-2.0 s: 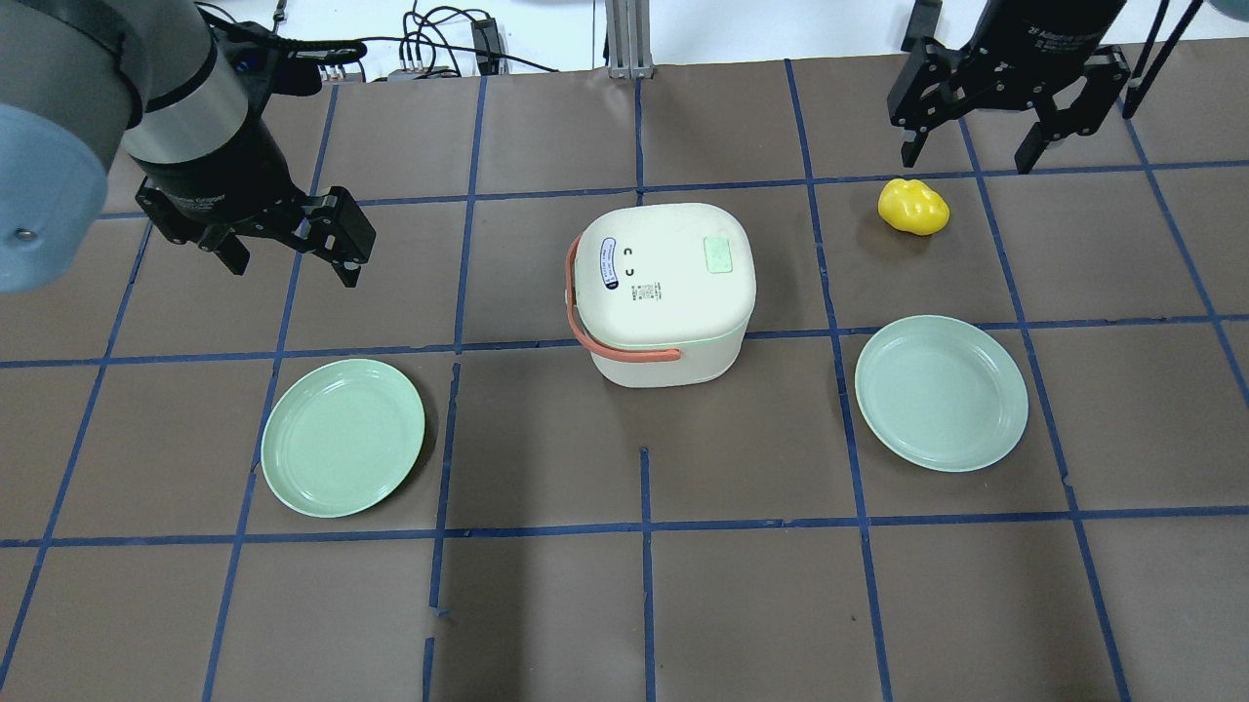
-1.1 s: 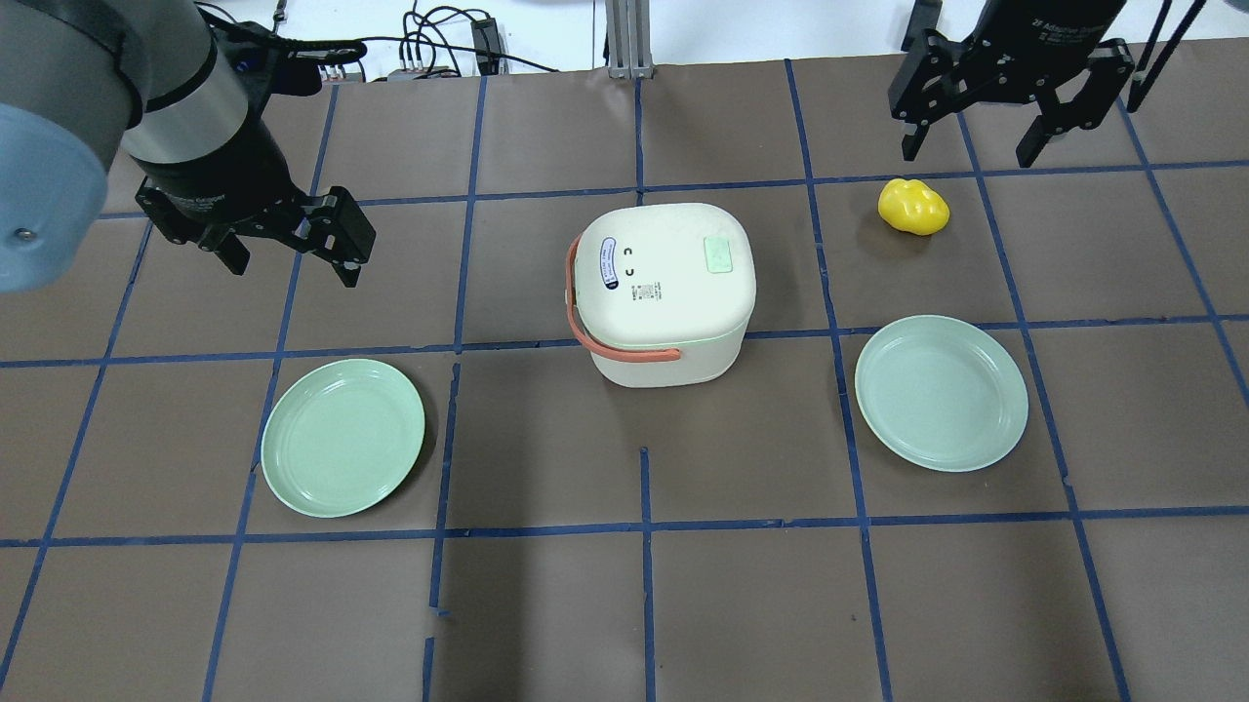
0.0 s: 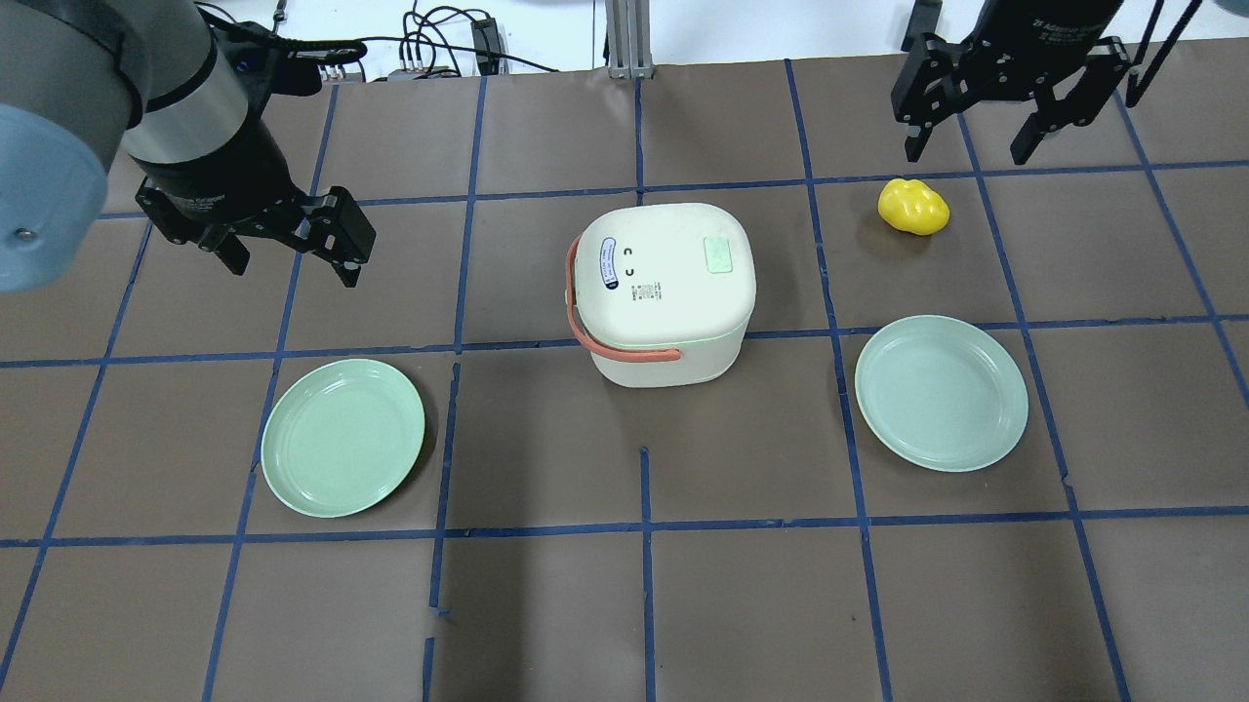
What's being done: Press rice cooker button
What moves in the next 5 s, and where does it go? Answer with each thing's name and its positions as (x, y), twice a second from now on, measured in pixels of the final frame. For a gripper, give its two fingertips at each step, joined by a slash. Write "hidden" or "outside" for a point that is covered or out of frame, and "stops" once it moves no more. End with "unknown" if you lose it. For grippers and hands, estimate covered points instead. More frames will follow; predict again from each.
robot's right gripper: (912, 154)/(1011, 156) (886, 176)/(915, 176) (819, 209)/(819, 209) (781, 241)/(781, 241) (746, 250)/(746, 250) (724, 237)/(724, 237) (727, 244)/(728, 244) (722, 247)/(722, 247) stops

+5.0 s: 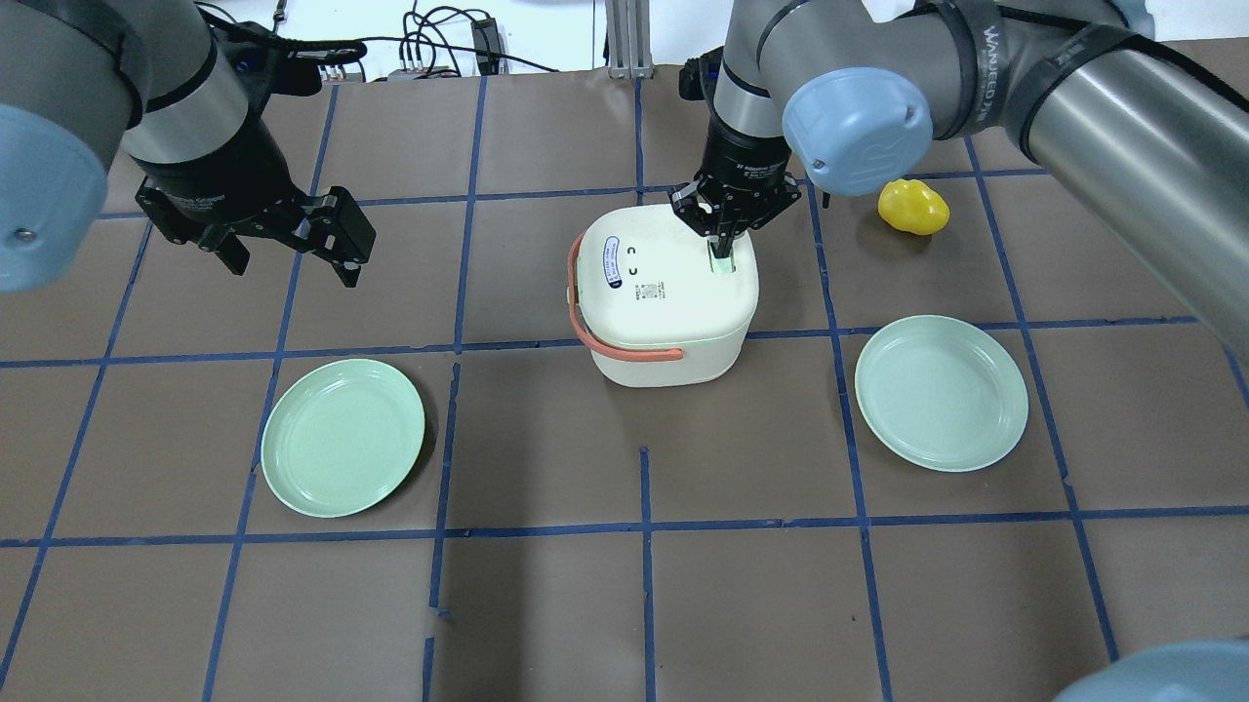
robot's right gripper: (720, 251)/(721, 251) (722, 245)/(722, 245) (709, 243)/(745, 238) (702, 189)/(789, 179) (784, 81)/(879, 75) (896, 51)/(991, 37) (911, 93)/(1006, 79) (894, 113)/(987, 104) (892, 114)/(985, 105) (898, 95)/(992, 84) (903, 88)/(998, 77)

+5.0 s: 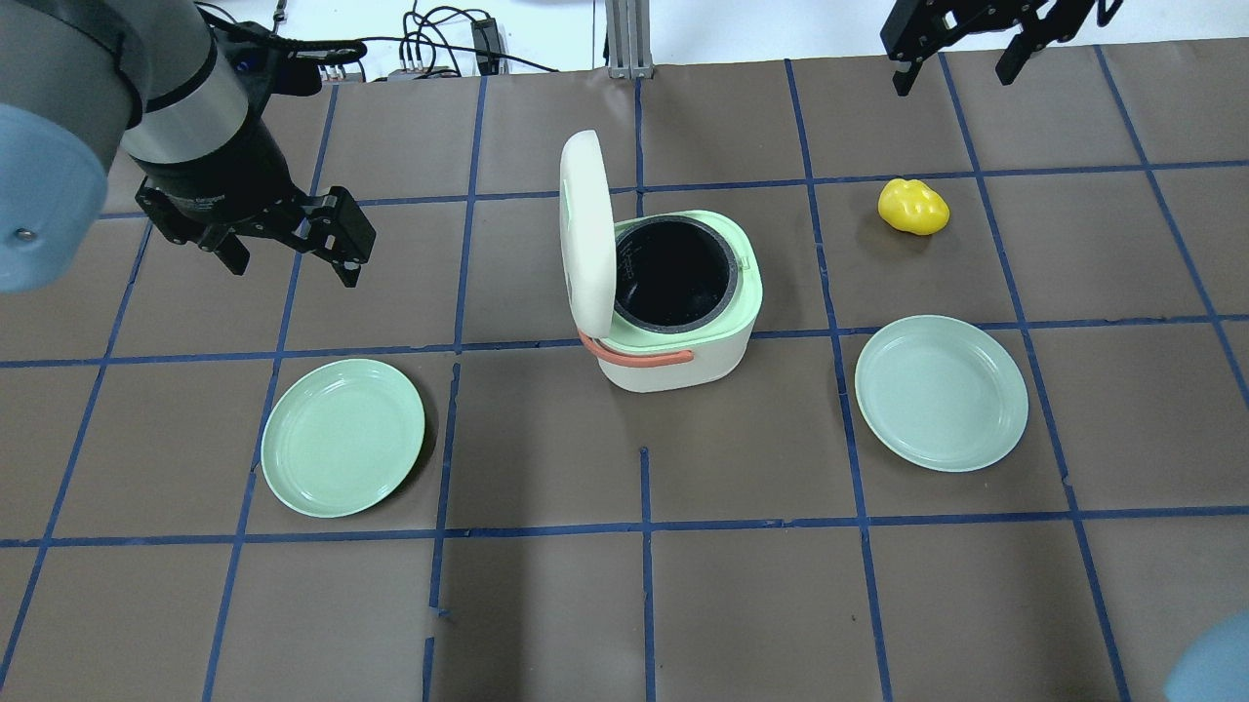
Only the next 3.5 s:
robot's right gripper: (903, 88)/(998, 77) (902, 87)/(998, 77) (889, 86)/(986, 73) (828, 140)/(924, 117) (843, 195)/(943, 170) (855, 202)/(955, 178) (871, 203)/(973, 181) (872, 203)/(974, 182)

